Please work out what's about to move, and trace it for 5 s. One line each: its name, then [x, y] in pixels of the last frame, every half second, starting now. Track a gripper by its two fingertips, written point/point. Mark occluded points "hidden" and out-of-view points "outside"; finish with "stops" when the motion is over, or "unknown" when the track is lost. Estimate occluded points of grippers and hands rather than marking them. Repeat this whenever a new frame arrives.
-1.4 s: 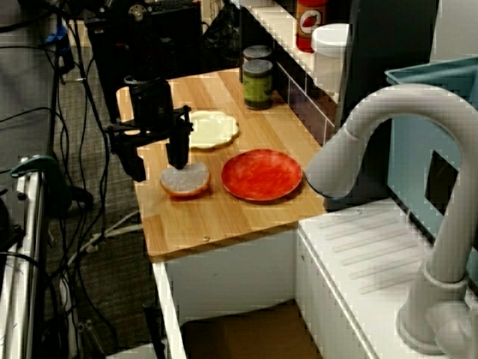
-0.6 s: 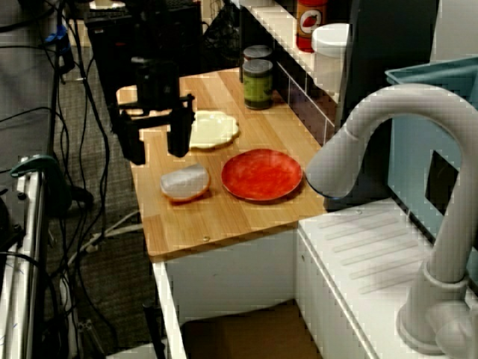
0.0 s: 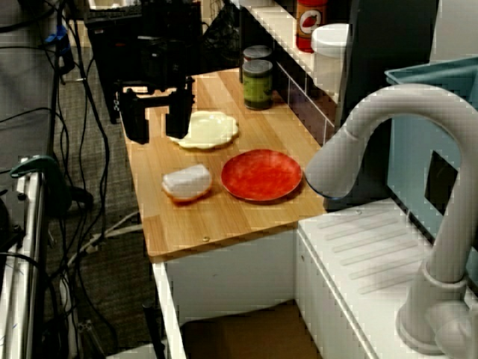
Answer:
salmon sushi toy: [187, 184] [187, 184] [187, 184] [187, 184] [190, 183] [194, 182] [198, 181] [200, 180] [203, 178] stops
black robot gripper: [140, 141]/[176, 136] [125, 148]/[164, 146] [111, 156]/[152, 155] [96, 164]/[141, 165] [100, 177]/[144, 177] [109, 193]/[152, 191] [119, 208]/[160, 204] [148, 171]/[185, 170] [177, 135]/[211, 136] [177, 138]/[211, 137] [171, 165]/[203, 159]

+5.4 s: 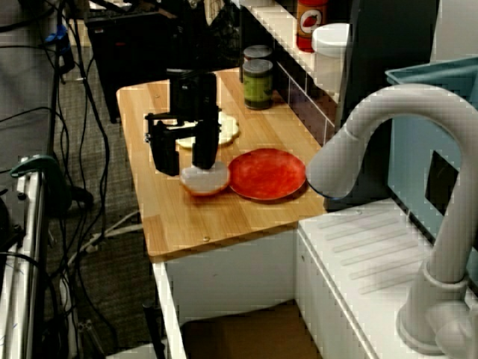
salmon sushi toy: [205, 179] [205, 179] [205, 179] [206, 181] [207, 183] [211, 185] [235, 205] stops
black robot gripper: [171, 173]/[202, 166] [173, 161]/[203, 155] [170, 162]/[200, 157] [167, 168]/[198, 163] [164, 175]/[196, 168] [165, 180]/[197, 172] [173, 186]/[201, 178] [174, 183]/[203, 177] [176, 180]/[204, 174] [177, 177]/[200, 168] [181, 177]/[191, 168]

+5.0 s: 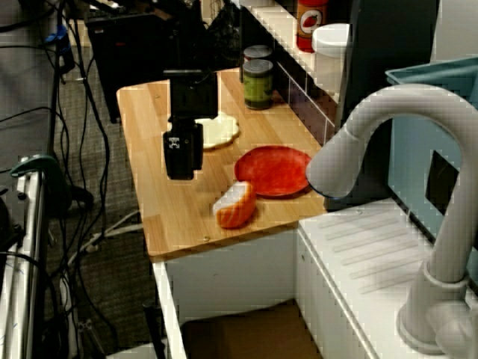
black robot gripper: [181, 177]/[191, 168] [201, 199]/[201, 183] [232, 215]/[228, 193] [248, 219]/[242, 196] [244, 212]/[239, 191] [234, 208]/[230, 187] [227, 208]/[223, 187] [226, 209]/[222, 188] [222, 212]/[219, 191] [218, 198]/[215, 181] [209, 182]/[206, 168]

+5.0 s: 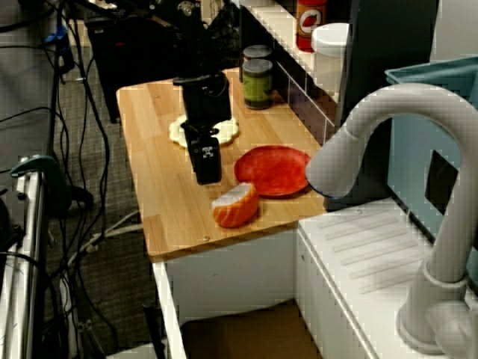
black robot gripper: [209, 182]/[206, 168] [212, 190]/[209, 174] [215, 197]/[211, 181] [217, 194]/[212, 178] [220, 191]/[215, 176] [223, 194]/[217, 178] [220, 193]/[214, 177] [212, 189]/[208, 174] [205, 183]/[203, 168] [198, 176]/[205, 161] [199, 184]/[223, 173]

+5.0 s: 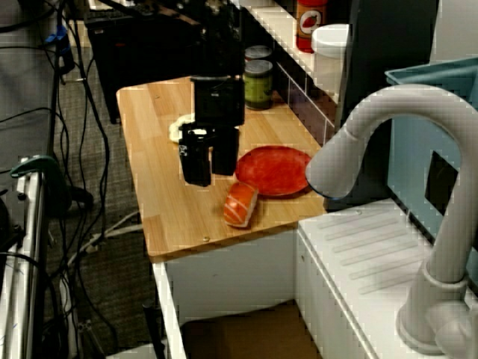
black robot gripper: [199, 184]/[223, 173] [209, 179]/[239, 178] [214, 179]/[249, 183] [204, 179]/[240, 182] [199, 180]/[236, 181] [191, 184]/[229, 182] [182, 190]/[217, 183] [172, 198]/[198, 185] [168, 199]/[192, 184] [167, 197]/[189, 182] [172, 197]/[189, 180]

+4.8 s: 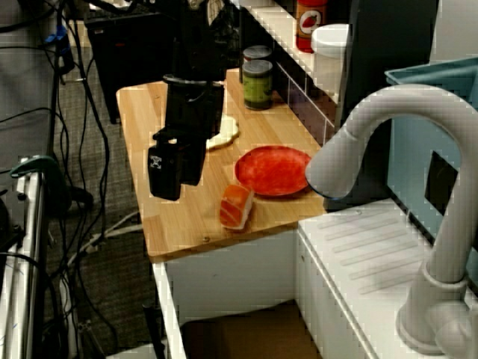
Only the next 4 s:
salmon sushi toy: [236, 207] [236, 207] [236, 207] [236, 207] [236, 207] [237, 206] [238, 205] [226, 205] [226, 205]
black robot gripper: [167, 197]/[189, 182] [179, 197]/[188, 175] [192, 196]/[187, 168] [209, 200]/[191, 171] [227, 203]/[202, 178] [238, 206]/[211, 185] [240, 207]/[212, 185] [226, 207]/[198, 185] [229, 205]/[201, 184]

